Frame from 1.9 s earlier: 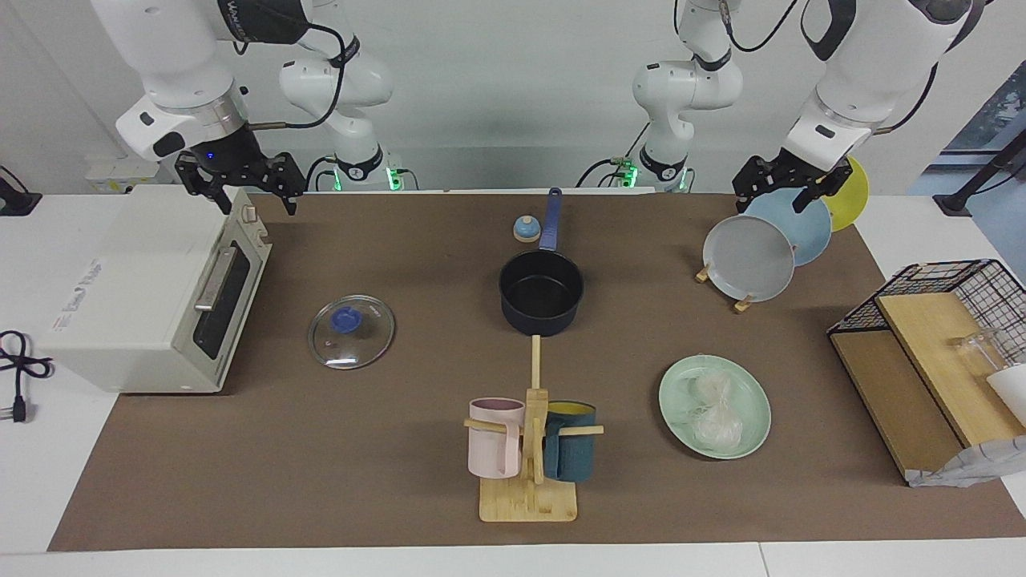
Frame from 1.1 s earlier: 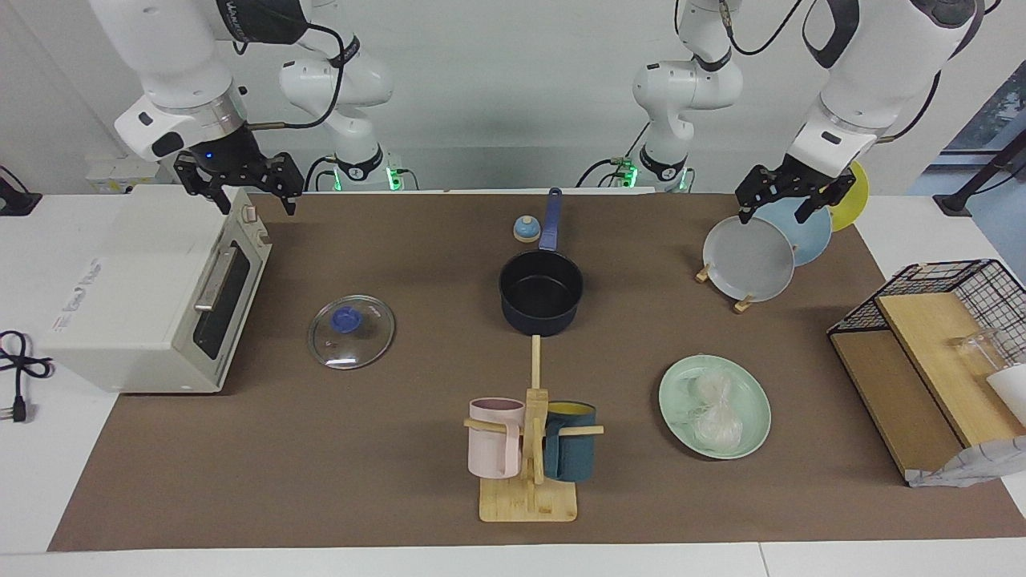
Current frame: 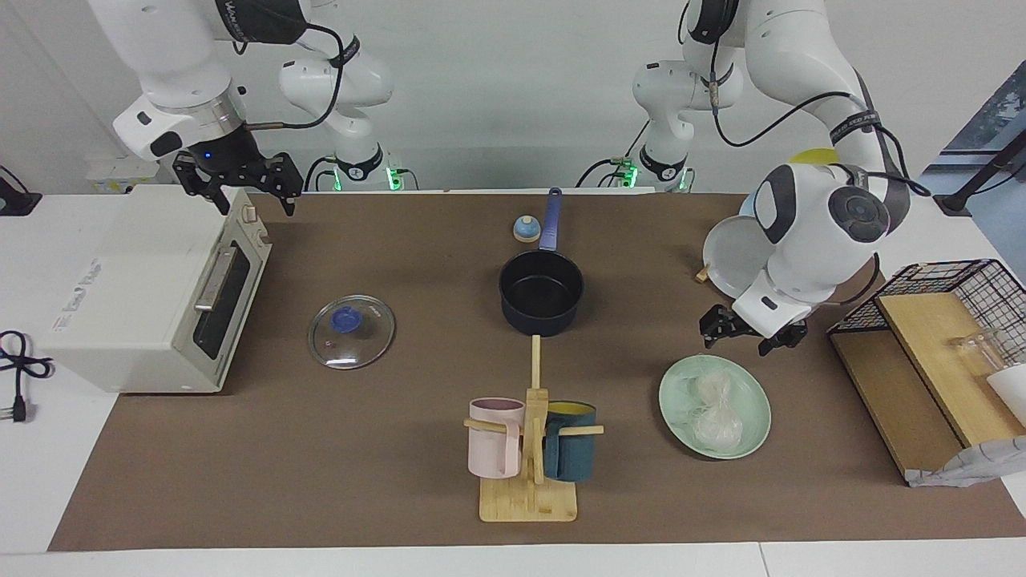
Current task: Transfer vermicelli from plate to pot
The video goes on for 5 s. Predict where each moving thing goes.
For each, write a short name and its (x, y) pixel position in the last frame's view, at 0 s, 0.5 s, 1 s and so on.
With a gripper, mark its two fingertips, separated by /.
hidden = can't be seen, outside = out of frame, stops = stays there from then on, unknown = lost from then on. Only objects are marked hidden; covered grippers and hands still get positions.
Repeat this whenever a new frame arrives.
white vermicelli bundle: (713, 410) (713, 410) (713, 410) (714, 415) (717, 400) (688, 320) (595, 263) (545, 266) (539, 285) (540, 295) (542, 295)
glass lid with blue knob: (351, 332) (351, 332) (351, 332) (351, 332) (351, 332) (351, 332) (351, 332) (350, 331) (354, 313) (381, 292) (465, 269)
robot's left gripper: (711, 346)/(761, 353) (704, 392)/(753, 401) (703, 406)/(752, 416) (705, 409)/(738, 416) (713, 396)/(727, 399) (691, 304)/(705, 307) (589, 234)/(603, 236) (532, 252)/(544, 253) (531, 279)/(542, 280) (534, 286)/(565, 289) (645, 261)/(696, 262)
robot's right gripper: (229, 211)/(289, 212) (265, 257)/(321, 254) (306, 323)/(354, 319) (320, 326)/(365, 322) (323, 325)/(367, 319) (326, 325)/(366, 320) (332, 326)/(362, 321) (331, 326)/(363, 320) (322, 305)/(357, 299) (356, 284)/(391, 278) (449, 258)/(483, 255)

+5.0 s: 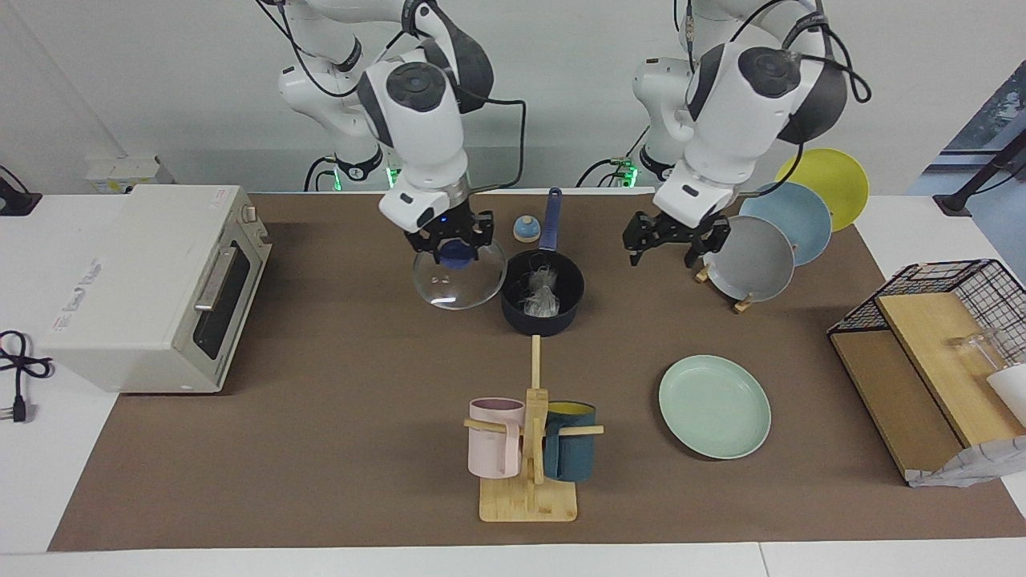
glass lid with blue knob: (459, 269) (532, 265) (539, 276) stops
robot's left gripper: (635, 264)/(685, 265) (702, 235)/(754, 233) (704, 229)/(755, 227) (717, 220)/(768, 216) stops
robot's right gripper: (438, 261)/(472, 258) (520, 253)/(552, 251) (523, 267)/(553, 265) (527, 271)/(557, 269) (526, 273)/(556, 271) (528, 275)/(559, 273) (528, 275)/(559, 273) (508, 282)/(554, 281) (393, 275)/(446, 276) (253, 221)/(313, 222) (223, 209)/(282, 210)

